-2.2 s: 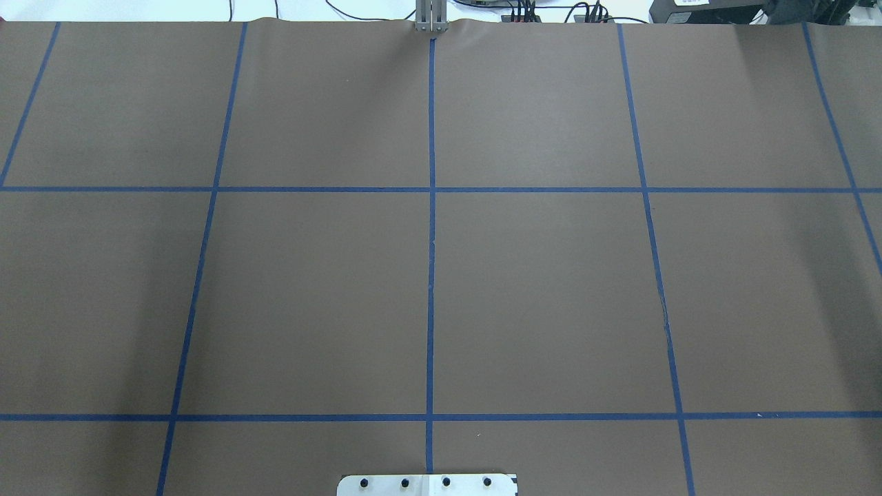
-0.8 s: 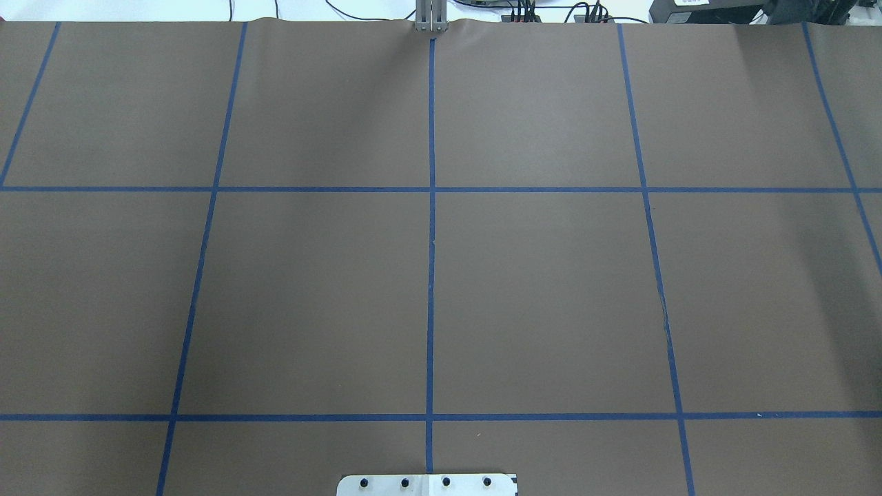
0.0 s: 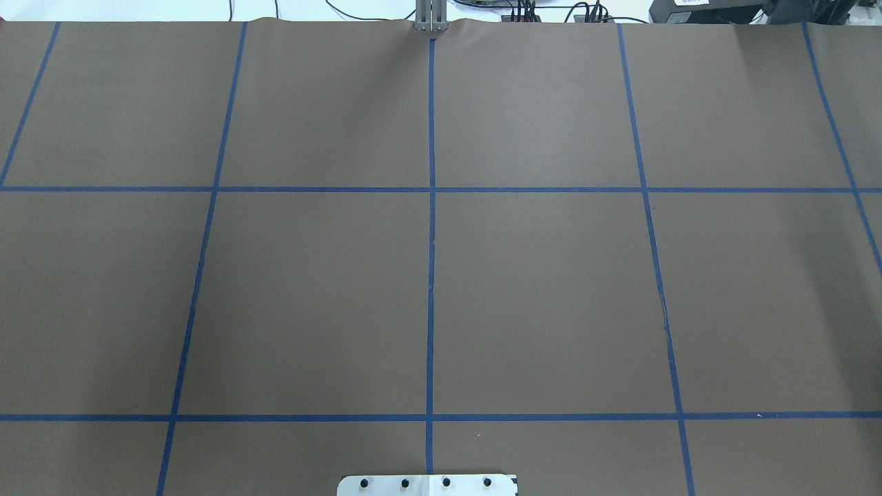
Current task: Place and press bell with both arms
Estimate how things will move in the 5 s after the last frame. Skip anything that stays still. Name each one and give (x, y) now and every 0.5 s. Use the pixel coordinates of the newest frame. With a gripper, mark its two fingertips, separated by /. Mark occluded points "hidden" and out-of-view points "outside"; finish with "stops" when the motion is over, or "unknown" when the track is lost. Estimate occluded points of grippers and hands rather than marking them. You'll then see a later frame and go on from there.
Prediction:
robot's left gripper: outside outside/(64, 254) outside/(49, 305) outside outside outside outside outside outside outside outside

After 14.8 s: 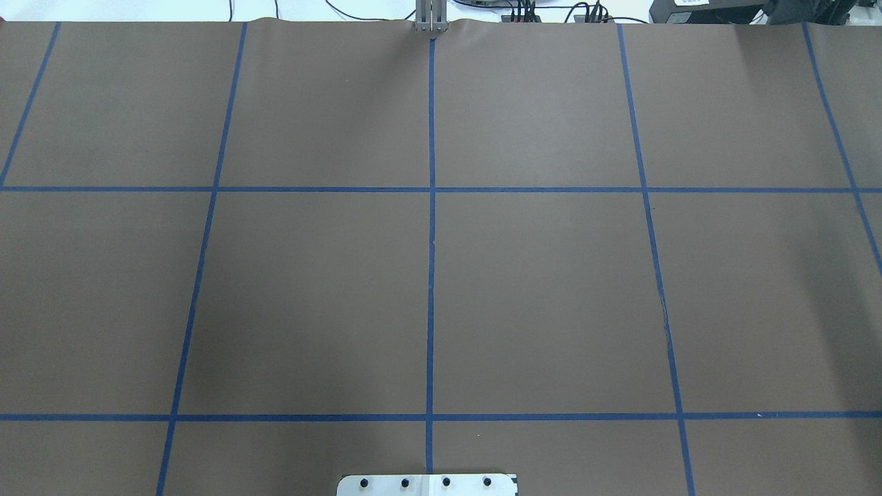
light blue bell: hidden hidden hidden hidden hidden hidden hidden hidden hidden (168, 441) (199, 360)
robot's left gripper: outside outside outside outside outside outside outside outside outside (131, 472)/(188, 472) (166, 357)/(219, 359)

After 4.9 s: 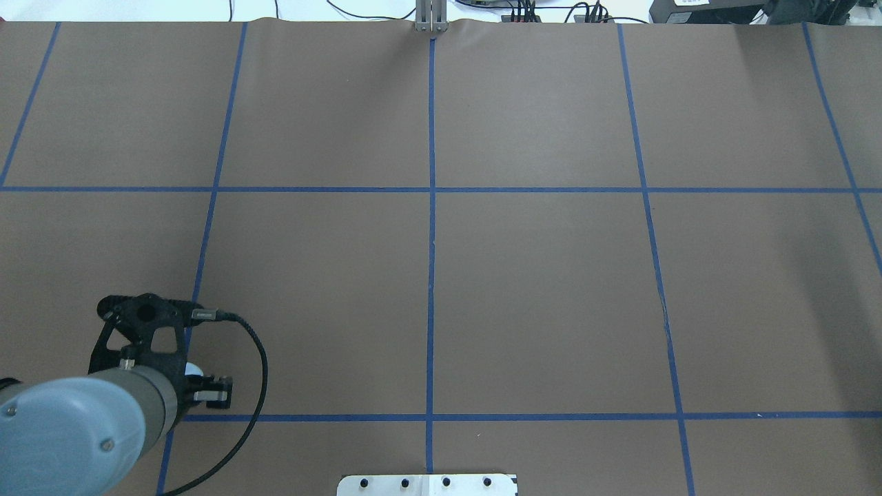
light blue bell: (185, 382) (257, 275) (324, 184) (358, 152) (394, 168) (423, 188) (437, 194) hidden hidden hidden (430, 203)
robot's left gripper: (155, 379)/(209, 381) (234, 272)/(283, 276) (304, 179)/(349, 185) (345, 141)/(386, 149) (377, 161)/(415, 168) (410, 180)/(445, 187) (421, 186)/(455, 194) (418, 186)/(452, 194) (407, 178)/(454, 188) (399, 150)/(446, 158) (319, 98)/(366, 109)

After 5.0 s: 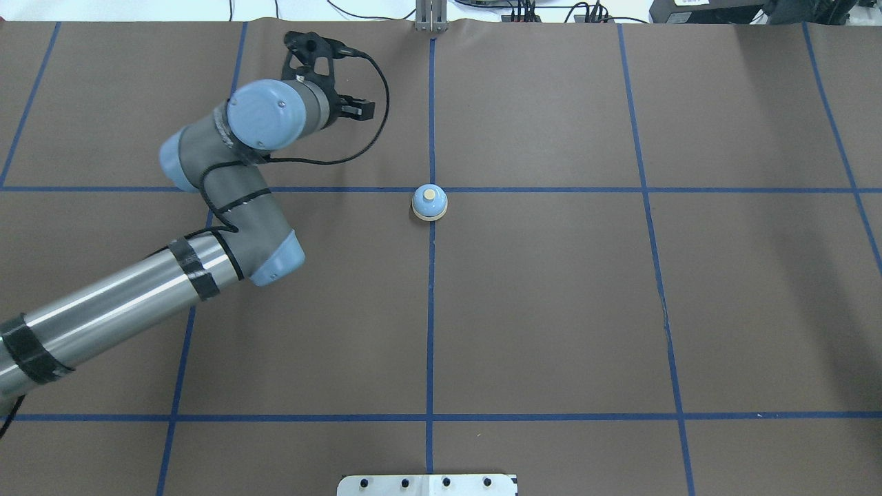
robot's left gripper: (310, 96)/(357, 106) (178, 76)/(225, 89) (75, 81)/(125, 95) outside/(3, 132) outside outside stops
robot's right gripper: outside (782, 145)/(831, 142) (612, 138)/(664, 140) (524, 152)/(566, 156) (472, 166)/(494, 169) (435, 178)/(435, 178) (421, 178)/(421, 178) (425, 181)/(425, 181) (428, 185)/(428, 185) (425, 178)/(425, 178) (433, 153)/(461, 155)

